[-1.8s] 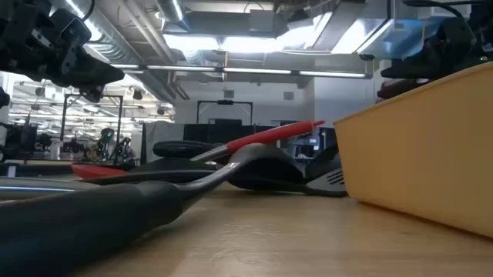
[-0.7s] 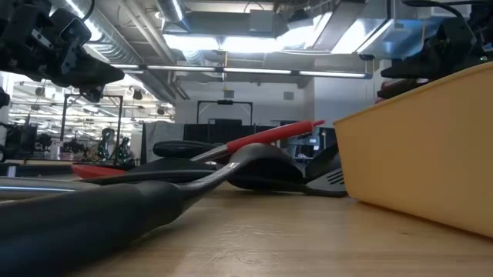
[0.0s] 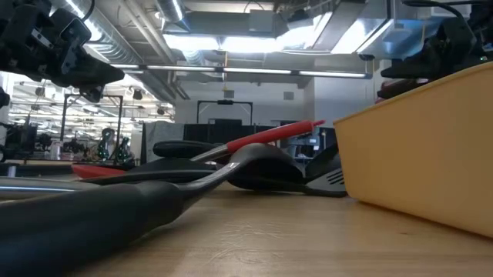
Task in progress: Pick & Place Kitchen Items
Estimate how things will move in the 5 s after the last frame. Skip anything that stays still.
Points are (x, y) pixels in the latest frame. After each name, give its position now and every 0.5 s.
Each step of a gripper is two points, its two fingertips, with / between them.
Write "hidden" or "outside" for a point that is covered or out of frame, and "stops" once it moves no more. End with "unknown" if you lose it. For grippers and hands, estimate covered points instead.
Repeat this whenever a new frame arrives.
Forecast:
robot's left gripper: (123, 77)/(123, 76) (123, 77)/(123, 76) (123, 77)/(123, 76) (123, 77)/(123, 76) (127, 79)/(127, 79) (133, 74)/(133, 74) (132, 34)/(132, 34) (131, 32)/(131, 32) (129, 39)/(129, 39) (128, 39)/(128, 39) (132, 23)/(132, 23)
robot's right gripper: (381, 69)/(378, 88) (381, 69)/(378, 88) (381, 66)/(378, 87) (380, 60)/(378, 87) (379, 57)/(377, 84) (383, 26)/(378, 54) (391, 7)/(382, 37) outside outside outside outside

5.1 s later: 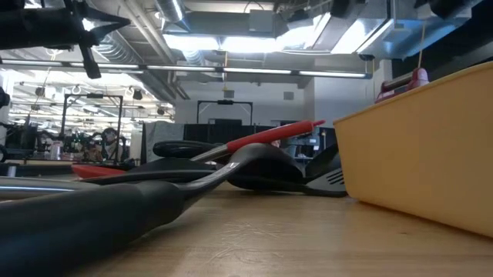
robot's left gripper: (132, 23)/(132, 23) outside outside outside outside (221, 21)/(221, 20) (226, 43)/(226, 43) (230, 19)/(230, 19) outside outside outside
robot's right gripper: outside outside outside outside outside outside outside outside outside outside outside/(285, 2)

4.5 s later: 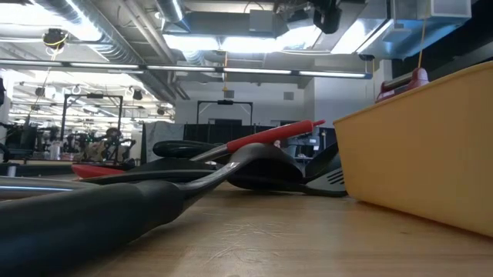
robot's left gripper: outside outside outside outside (194, 20)/(194, 19) (161, 56)/(161, 56) (144, 52)/(144, 51) (165, 47)/(165, 47) (170, 53)/(170, 53) (167, 54)/(167, 53) (166, 54)/(166, 54)
robot's right gripper: outside outside/(285, 2) outside/(293, 11) outside/(301, 21) (298, 12)/(300, 49) (292, 31)/(295, 66) (286, 22)/(286, 57) (289, 31)/(286, 61) (285, 87)/(282, 106) (281, 108)/(278, 118) (283, 110)/(280, 120)

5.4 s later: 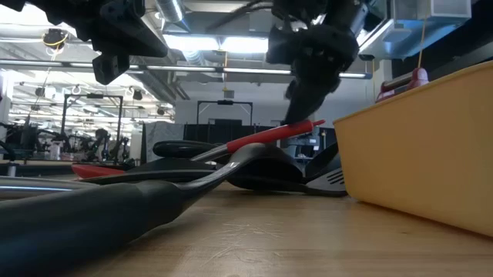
red spoon with metal shaft: (202, 155) (202, 155) (202, 155) (202, 155) (202, 155) (204, 156) (200, 150) (187, 135) (173, 120) (171, 113) (175, 103)
black solid spatula: (173, 168) (173, 168) (173, 168) (173, 168) (173, 168) (173, 167) (167, 164) (153, 158) (138, 151) (127, 168) (127, 168)
robot's left gripper: (166, 54)/(166, 54) (167, 55)/(167, 55) (167, 55)/(167, 55) (166, 56)/(166, 55) (163, 57)/(163, 57) (162, 58)/(162, 58) (164, 59)/(164, 59) (171, 62)/(171, 62) (174, 64)/(174, 63) (167, 52)/(167, 52) (161, 29)/(161, 29)
robot's right gripper: (287, 120)/(284, 129) (283, 131)/(280, 141) (268, 127)/(269, 139) (272, 131)/(274, 143) (273, 134)/(275, 144) (275, 138)/(279, 147) (277, 140)/(278, 144) (280, 136)/(281, 142) (247, 90)/(248, 99) (238, 79)/(241, 86) (231, 70)/(235, 77)

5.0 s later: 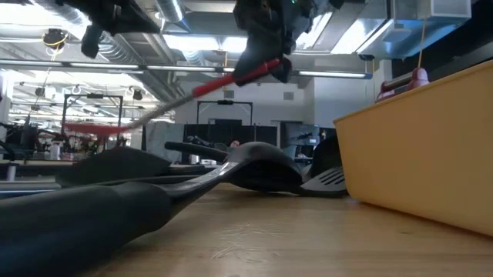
red spoon with metal shaft: (175, 103) (196, 74) (199, 75) (202, 76) (205, 75) (217, 52) (229, 19) (238, 11) (247, 10) (256, 8) hidden
robot's left gripper: (161, 29)/(161, 29) outside outside outside outside outside (205, 5)/(205, 5) (222, 23)/(222, 23) (223, 27)/(223, 27) (222, 23)/(222, 23) (215, 8)/(215, 8)
robot's right gripper: (231, 70)/(235, 77) (239, 51)/(242, 55) (242, 54)/(246, 57) (242, 53)/(246, 57) (244, 47)/(247, 51) (255, 26)/(258, 30) outside outside outside outside outside

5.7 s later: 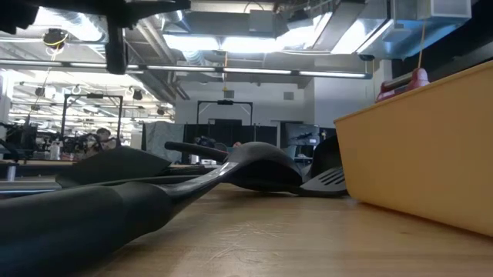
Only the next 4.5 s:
yellow plastic bin: (424, 152) (424, 152) (424, 152) (424, 129) (418, 145) (416, 150) stops
robot's left gripper: (188, 4)/(188, 4) (173, 1)/(173, 1) (173, 3)/(173, 2) (171, 1)/(171, 1) (168, 1)/(168, 1) (168, 8)/(168, 7) (168, 2)/(168, 2) stops

